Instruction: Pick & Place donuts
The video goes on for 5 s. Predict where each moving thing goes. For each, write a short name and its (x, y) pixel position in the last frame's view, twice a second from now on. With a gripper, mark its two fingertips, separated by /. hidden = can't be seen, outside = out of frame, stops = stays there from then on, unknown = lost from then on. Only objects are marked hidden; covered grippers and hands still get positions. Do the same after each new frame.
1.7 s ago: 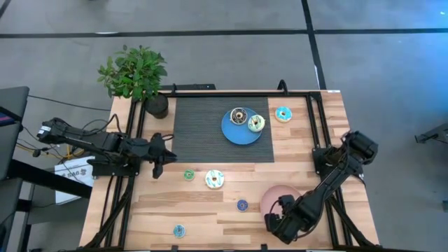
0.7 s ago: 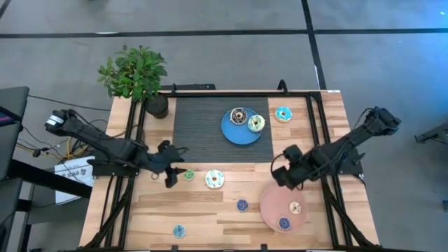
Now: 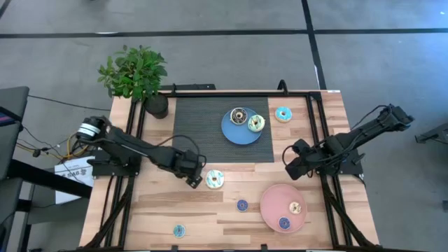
small green donut: hidden hidden (189, 175) hidden hidden hidden hidden (250, 181) (265, 197) (270, 206) (269, 207)
robot's left gripper: (186, 172)/(194, 178) (184, 167)/(195, 176) (183, 166)/(195, 175) (185, 171)/(196, 180) (187, 172)/(197, 179) (187, 173)/(195, 179) (203, 173)/(211, 178) (252, 175)/(256, 183) (270, 197)/(272, 206) (269, 202)/(271, 212) (267, 198)/(270, 212)

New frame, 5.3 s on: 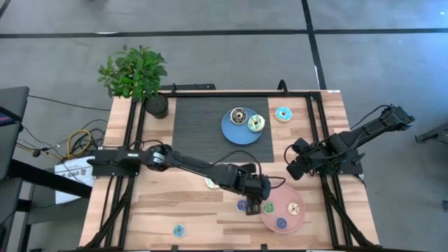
large white sprinkled donut: (214, 179) hidden hidden hidden (214, 179) (214, 179) (215, 173) (219, 158) (222, 143) (228, 133) (237, 130)
robot's left gripper: (259, 188)/(260, 198) (233, 187)/(233, 187) (195, 182)/(195, 182) (180, 180)/(180, 180) (174, 180)/(174, 180) (174, 180)/(174, 180) (174, 181)/(174, 181) (174, 181)/(174, 181) (176, 181)/(176, 181) (179, 174)/(179, 174) (181, 169)/(181, 169)
robot's right gripper: (289, 167)/(296, 160) (282, 169)/(289, 163) (239, 176)/(244, 166) (222, 175)/(229, 166) (214, 182)/(223, 174) (215, 178)/(224, 171) (214, 181)/(222, 173) (215, 179)/(219, 175) (212, 152)/(216, 147) (233, 130)/(236, 126) (238, 128)/(241, 124)

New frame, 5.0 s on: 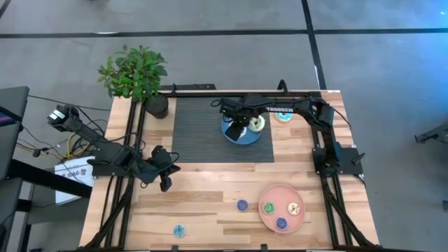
robot's left gripper: (181, 169)/(181, 169) (181, 170)/(181, 170) (181, 170)/(181, 170) (182, 169)/(182, 169) (183, 161)/(184, 168) (195, 165)/(197, 177) (189, 190)/(197, 200) (179, 215)/(190, 219) (174, 222)/(186, 227) (174, 226)/(186, 231) (174, 230)/(183, 234)
robot's right gripper: (238, 128)/(241, 124) (239, 129)/(243, 122) (239, 127)/(244, 120) (241, 137)/(247, 132) (261, 170)/(267, 166) (281, 179)/(283, 177) (295, 170)/(295, 170) stops

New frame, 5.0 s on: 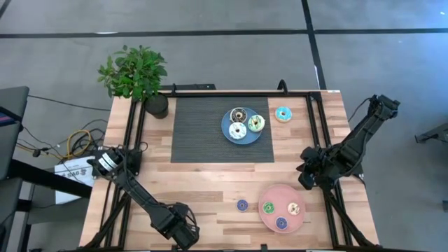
small light blue donut: hidden hidden (244, 182) (262, 189) (277, 194) stops
robot's left gripper: (174, 230)/(183, 234) (185, 223)/(192, 226) (241, 184)/(246, 191) (275, 188)/(277, 196) (277, 191)/(280, 199) (276, 188)/(280, 200) (274, 180)/(278, 189) (237, 173)/(237, 173) (198, 161)/(198, 161) (173, 147)/(173, 147) (174, 152)/(174, 152)
robot's right gripper: (297, 168)/(297, 168) (297, 168)/(297, 168) (296, 170)/(296, 169) (295, 170)/(296, 170) (295, 171)/(295, 170) (295, 171)/(296, 170) (295, 171)/(296, 170) (295, 171)/(295, 171) (293, 173)/(293, 173) (291, 175)/(291, 175) (271, 159)/(271, 159)

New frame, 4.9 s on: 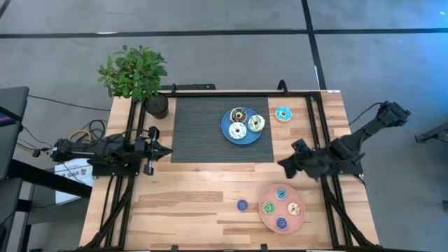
robot's right gripper: (279, 163)/(279, 162) (244, 158)/(244, 158) (237, 179)/(237, 179) (238, 204)/(240, 193) (238, 212)/(245, 194) (241, 211)/(247, 199) (243, 209)/(247, 202) (259, 190)/(262, 183) (268, 197)/(273, 191) (269, 198)/(273, 192) (272, 201)/(276, 195)

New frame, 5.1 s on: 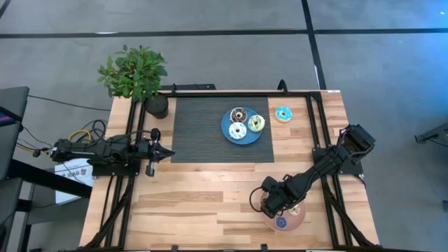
robot's right gripper: (271, 200)/(275, 194) (270, 200)/(275, 193) (270, 202)/(277, 193) (271, 202)/(278, 193) (265, 199)/(274, 193) (260, 191)/(269, 186) (258, 187)/(267, 183) (251, 164)/(261, 160) (258, 124)/(267, 121) (276, 104)/(285, 103) (280, 110)/(289, 109)

